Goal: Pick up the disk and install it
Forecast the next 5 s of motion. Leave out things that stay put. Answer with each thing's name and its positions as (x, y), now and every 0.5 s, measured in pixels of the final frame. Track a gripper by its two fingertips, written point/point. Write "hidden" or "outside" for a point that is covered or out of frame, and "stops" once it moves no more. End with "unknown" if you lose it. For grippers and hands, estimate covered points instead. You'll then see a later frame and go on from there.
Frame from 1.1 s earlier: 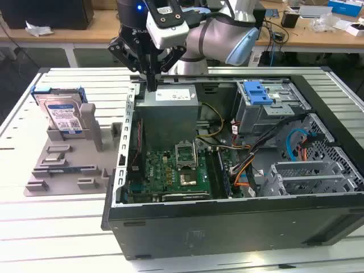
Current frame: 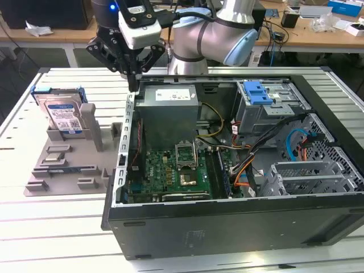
black robot gripper: (131, 91)/(135, 91) (123, 91)/(127, 91) (114, 91)/(118, 91) (105, 91)/(109, 91) (96, 92)/(101, 91) (89, 92)/(93, 91) (82, 92)/(87, 91) (75, 92)/(80, 91) (69, 92)/(74, 91) (63, 92)/(68, 91) (57, 92)/(62, 91)

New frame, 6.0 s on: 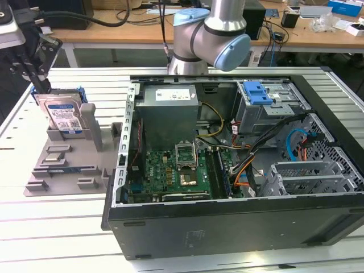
black robot gripper: (42, 93)/(47, 92) (35, 94)/(40, 92) (29, 94)/(34, 93) (22, 94)/(27, 93) (15, 94)/(20, 93) (12, 92)/(17, 91) (11, 89)/(15, 88) stops

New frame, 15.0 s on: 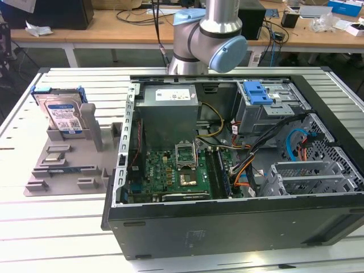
black robot gripper: (11, 88)/(14, 86) (11, 88)/(14, 86) (11, 89)/(14, 85) (9, 90)/(15, 82) (7, 92)/(16, 80) (5, 90)/(18, 75) (5, 85)/(19, 69) (11, 80)/(23, 65) (16, 76)/(28, 62) (21, 73)/(32, 60) (26, 71)/(36, 57)

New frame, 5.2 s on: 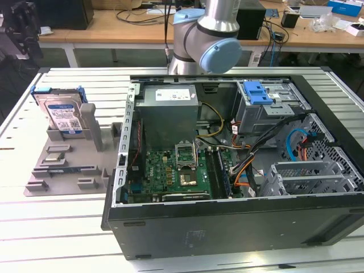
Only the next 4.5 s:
black robot gripper: (28, 69)/(38, 56) (31, 74)/(41, 61) (31, 78)/(41, 65) (35, 79)/(44, 68) (38, 82)/(46, 72) (41, 87)/(48, 75) (44, 91)/(51, 80) (46, 96)/(53, 85) (49, 100)/(55, 89) (51, 105)/(57, 94)

